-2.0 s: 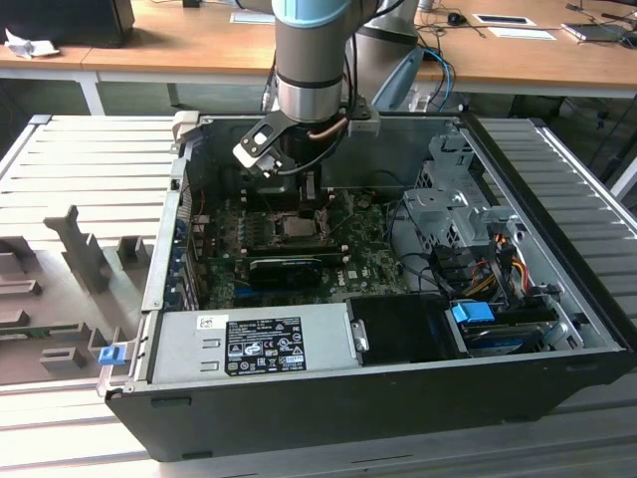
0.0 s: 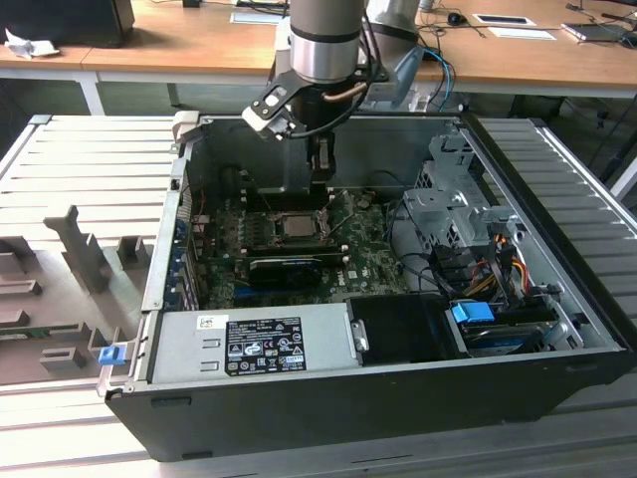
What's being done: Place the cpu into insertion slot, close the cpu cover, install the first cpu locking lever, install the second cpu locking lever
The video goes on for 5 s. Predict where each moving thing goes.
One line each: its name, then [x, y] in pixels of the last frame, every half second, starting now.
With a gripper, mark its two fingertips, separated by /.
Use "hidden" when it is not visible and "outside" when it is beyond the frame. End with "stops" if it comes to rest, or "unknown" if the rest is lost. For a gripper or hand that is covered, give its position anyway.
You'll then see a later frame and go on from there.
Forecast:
gripper: [321, 196]/[321, 196] [331, 196]/[331, 196] [336, 196]/[336, 195] [340, 196]/[340, 195] [346, 195]/[346, 195] [351, 195]/[351, 195] [355, 195]/[355, 194] [358, 194]/[358, 194] [362, 195]/[362, 195] [366, 198]/[366, 197] [366, 204]/[366, 204]

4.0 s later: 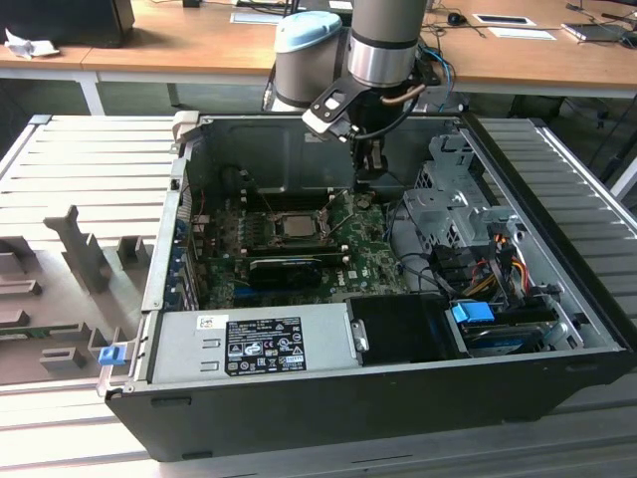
metal CPU cover: [337, 213] [337, 213] [337, 213] [335, 213] [331, 212] [328, 212] [324, 211] [318, 214] [312, 218] [306, 222] [300, 226]
gripper: [362, 195]/[362, 195] [366, 198]/[366, 197] [366, 204]/[366, 204] [364, 207]/[364, 206] [358, 208]/[358, 207] [350, 208]/[350, 208] [342, 209]/[342, 209] [336, 209]/[336, 209] [331, 210]/[331, 209] [324, 210]/[324, 210] [319, 211]/[319, 211]

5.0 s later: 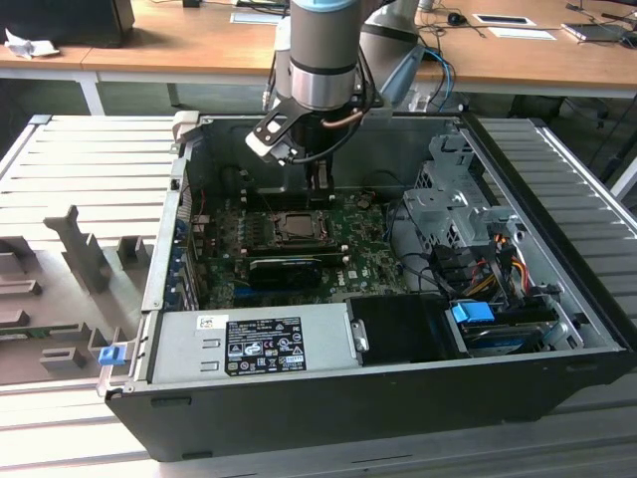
gripper: [319, 211]/[319, 211] [316, 213]/[316, 213] [312, 216]/[312, 215] [305, 216]/[305, 216] [301, 216]/[301, 216] [300, 216]/[300, 216] [300, 214]/[300, 213] [301, 207]/[301, 207] [301, 202]/[301, 202] stops

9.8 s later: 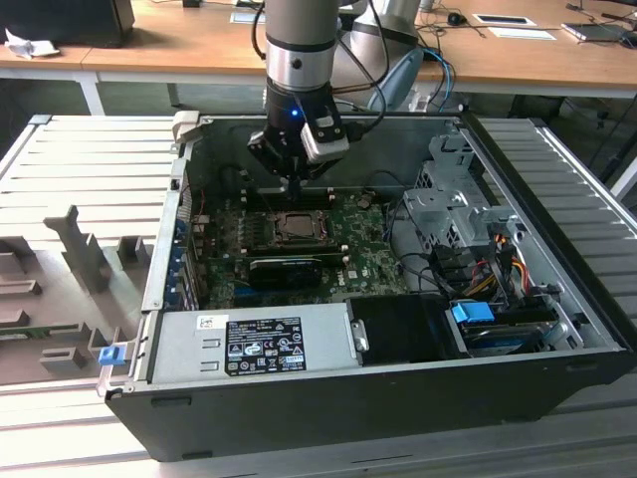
CPU locking lever: [264, 200] [264, 200] [264, 200] [264, 200] [264, 200] [264, 200] [264, 200] [264, 200] [264, 200] [266, 199] [277, 200]
gripper: [298, 200]/[298, 200] [298, 200]/[298, 200] [298, 200]/[297, 200] [288, 200]/[288, 200] [280, 200]/[280, 200] [269, 200]/[268, 200] [258, 200]/[257, 200] [253, 197]/[253, 197] [252, 192]/[252, 192] [256, 192]/[256, 192] [264, 191]/[264, 191]

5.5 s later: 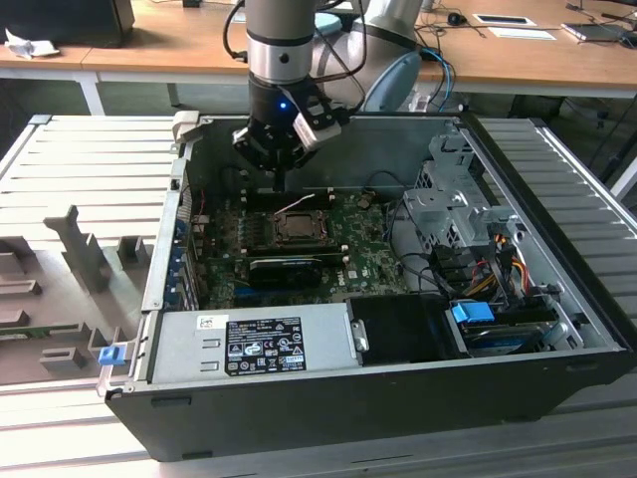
gripper: [281, 191]/[281, 191] [296, 192]/[296, 192] [297, 191]/[296, 191] [297, 195]/[296, 195] [298, 198]/[297, 198] [298, 201]/[298, 201] [302, 202]/[301, 202] [305, 204]/[305, 204] [307, 205]/[307, 205] stops

